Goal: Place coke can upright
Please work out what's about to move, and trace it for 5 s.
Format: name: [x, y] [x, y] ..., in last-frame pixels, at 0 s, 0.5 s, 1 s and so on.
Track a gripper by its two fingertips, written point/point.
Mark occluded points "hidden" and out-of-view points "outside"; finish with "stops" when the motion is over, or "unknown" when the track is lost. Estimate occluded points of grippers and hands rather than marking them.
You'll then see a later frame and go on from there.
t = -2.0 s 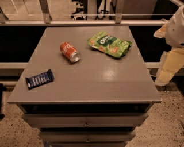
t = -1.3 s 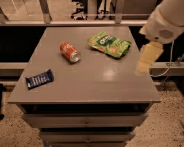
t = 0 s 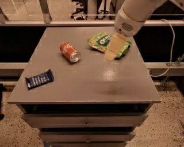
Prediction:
red coke can: [70, 52] [70, 52] [70, 52] [70, 52] [70, 52] [70, 52] [70, 52] [74, 50] [77, 47] [79, 44] [85, 39]
robot gripper: [107, 62]/[116, 28] [85, 55]/[100, 28] [64, 53]/[87, 29] [53, 52]/[82, 33] [50, 52]/[80, 36] [53, 56]/[81, 39] [58, 59]/[82, 42] [65, 54]/[79, 44] [67, 50]/[79, 40] [69, 46]/[79, 37] [75, 40]/[84, 32]

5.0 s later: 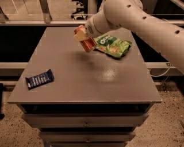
red coke can: [85, 39] [85, 39] [85, 41] [87, 43] [88, 46] [86, 48] [83, 51] [85, 55] [86, 58] [87, 59] [86, 59]
robot gripper: [75, 40]/[84, 32] [75, 40]/[84, 32] [74, 41]/[84, 33] [76, 42]/[87, 33] [77, 44]/[88, 35] [75, 47]/[86, 37] [73, 51]/[84, 39] [75, 54]/[86, 43] [76, 56]/[89, 45] [78, 59]/[91, 47] [77, 64]/[92, 47]

